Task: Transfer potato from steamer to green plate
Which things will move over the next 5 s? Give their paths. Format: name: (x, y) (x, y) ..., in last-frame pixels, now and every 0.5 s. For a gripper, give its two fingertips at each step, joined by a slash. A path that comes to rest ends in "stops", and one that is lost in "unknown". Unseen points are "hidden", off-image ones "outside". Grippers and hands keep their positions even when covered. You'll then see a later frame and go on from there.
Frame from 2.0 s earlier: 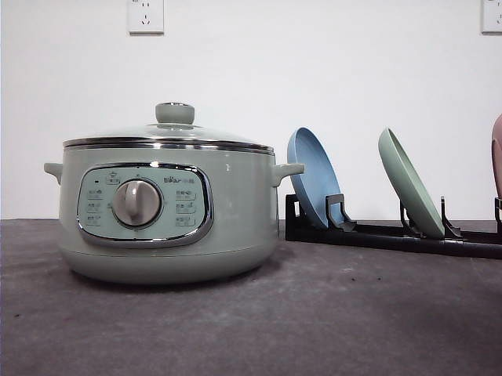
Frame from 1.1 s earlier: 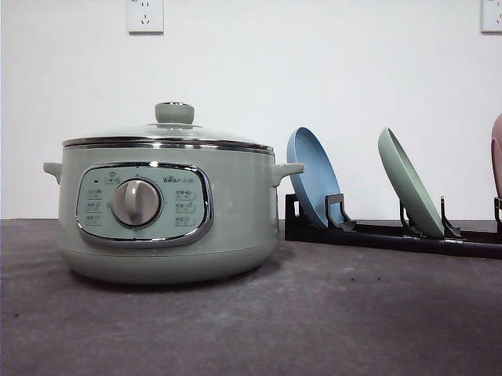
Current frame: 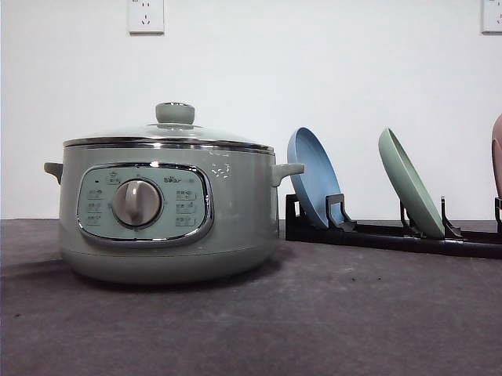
green plate: (412, 183) (412, 183) (412, 183) (412, 183) (412, 183) (412, 183) (412, 183) (410, 184) (409, 184) (406, 103) (440, 29)
right gripper: outside outside outside outside outside (383, 29)/(433, 63) (367, 100)/(412, 117) (371, 120)/(399, 126) (374, 139)/(386, 135) (375, 54)/(386, 49) outside

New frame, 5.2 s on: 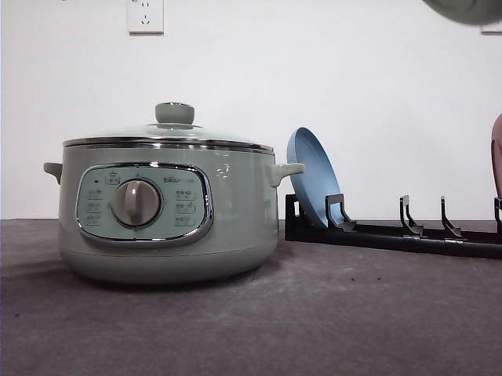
green plate: (464, 2) hidden (457, 75) (442, 217) (429, 292) (430, 306) stops
right gripper: outside outside outside (395, 214)/(407, 198) (362, 319)/(379, 297) (351, 270)/(385, 257) (346, 57)/(410, 89) outside outside outside outside

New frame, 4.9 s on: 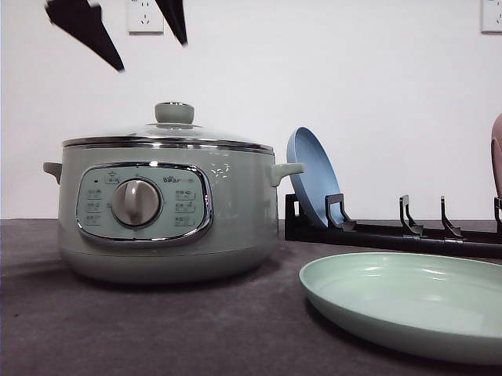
glass steamer lid: (169, 133) (169, 133) (169, 133) (169, 133) (169, 133) (168, 129) (165, 108) (164, 76) (121, 73) (64, 80) (17, 85)
left gripper: (122, 70)/(185, 45) (144, 104)/(206, 87) (150, 113)/(212, 98) (152, 117)/(208, 105) (155, 121)/(200, 114) (157, 118)/(193, 115) (153, 92)/(190, 88) (150, 55)/(188, 53) (107, 52)/(146, 51) (49, 59)/(88, 59) (3, 64)/(42, 66)

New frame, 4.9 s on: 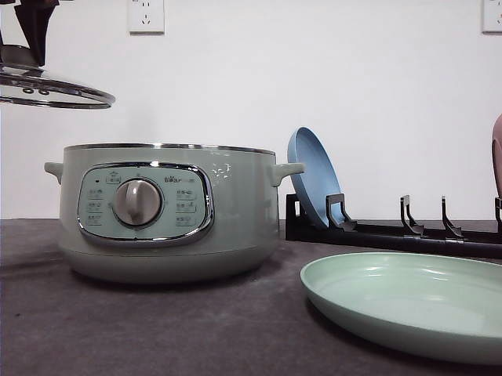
right gripper: outside outside outside (153, 121)/(199, 140) (150, 151)/(191, 162) (149, 186)/(182, 193) (153, 196)/(174, 200) outside outside outside outside

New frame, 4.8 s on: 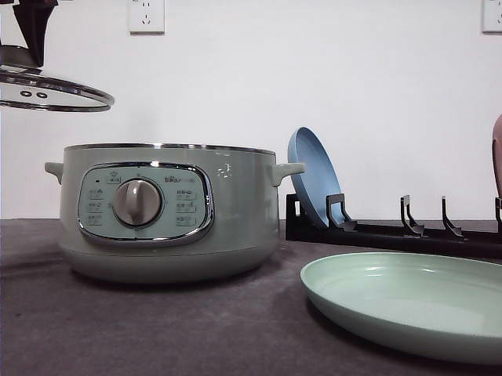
glass steamer lid: (16, 86) (16, 86) (16, 86) (16, 86) (16, 86) (16, 86) (16, 86) (16, 86) (50, 83) (96, 80) (150, 72)
orange-brown potato: hidden (447, 103) (439, 263) (443, 273) (444, 278) stops
left gripper: (2, 64)/(41, 67) (2, 64)/(41, 67) (2, 64)/(41, 67) (2, 64)/(41, 67) (2, 64)/(41, 67) (2, 64)/(41, 67) (2, 64)/(41, 67) (2, 64)/(41, 67) (38, 61)/(76, 64) (85, 57)/(123, 59) (137, 48)/(176, 48)
right gripper: outside (411, 107)/(469, 94) (397, 261)/(455, 251) (405, 273)/(461, 263) (404, 280)/(471, 268) outside outside outside outside outside outside

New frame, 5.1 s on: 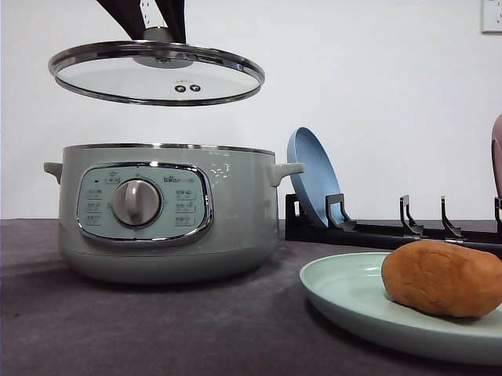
glass steamer lid: (157, 71) (166, 102) (166, 117) (170, 130) stops
left gripper: (144, 47)/(183, 46) (155, 80)/(193, 79) (156, 96)/(195, 97) (158, 117)/(196, 115) (158, 118)/(196, 117) (159, 122)/(196, 120) (159, 124)/(204, 121) (154, 111)/(207, 103) (151, 101)/(206, 89) outside outside

